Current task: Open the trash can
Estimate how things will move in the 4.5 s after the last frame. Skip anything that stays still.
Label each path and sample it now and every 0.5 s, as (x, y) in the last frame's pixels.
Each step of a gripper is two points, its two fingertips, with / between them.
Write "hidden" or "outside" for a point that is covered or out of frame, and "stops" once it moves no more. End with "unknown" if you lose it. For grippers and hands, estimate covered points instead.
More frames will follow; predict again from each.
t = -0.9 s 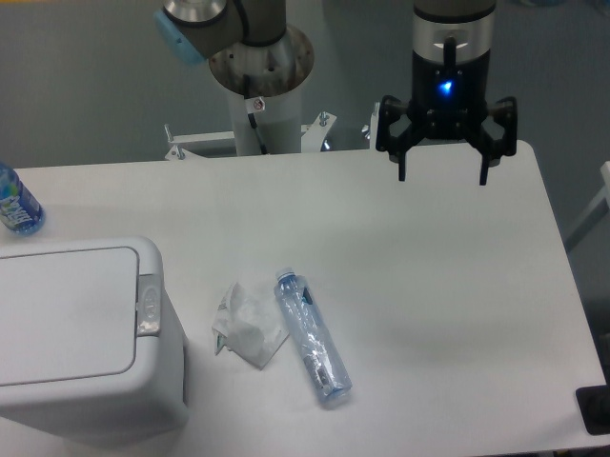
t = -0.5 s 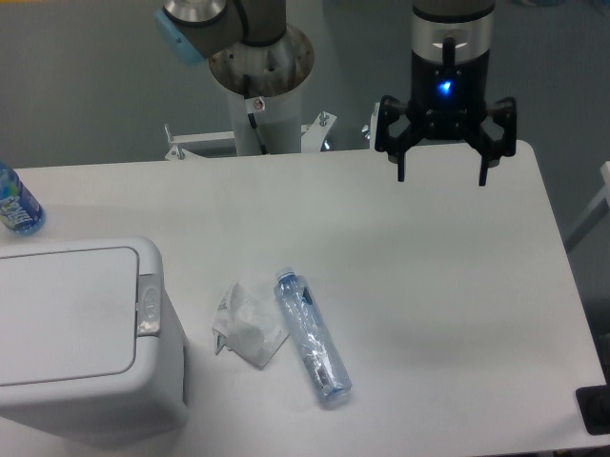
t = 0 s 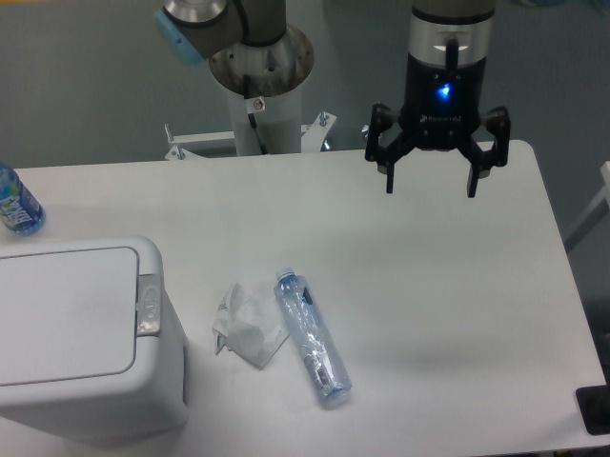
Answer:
gripper: (466, 192)/(391, 187) (447, 231)/(372, 241) (377, 274)/(304, 285) (307, 298)/(233, 308) (265, 303)/(189, 309) (247, 304)/(172, 307) (240, 305)/(165, 308) (233, 305)/(158, 308) (234, 308)/(159, 311) (273, 300)/(191, 304)

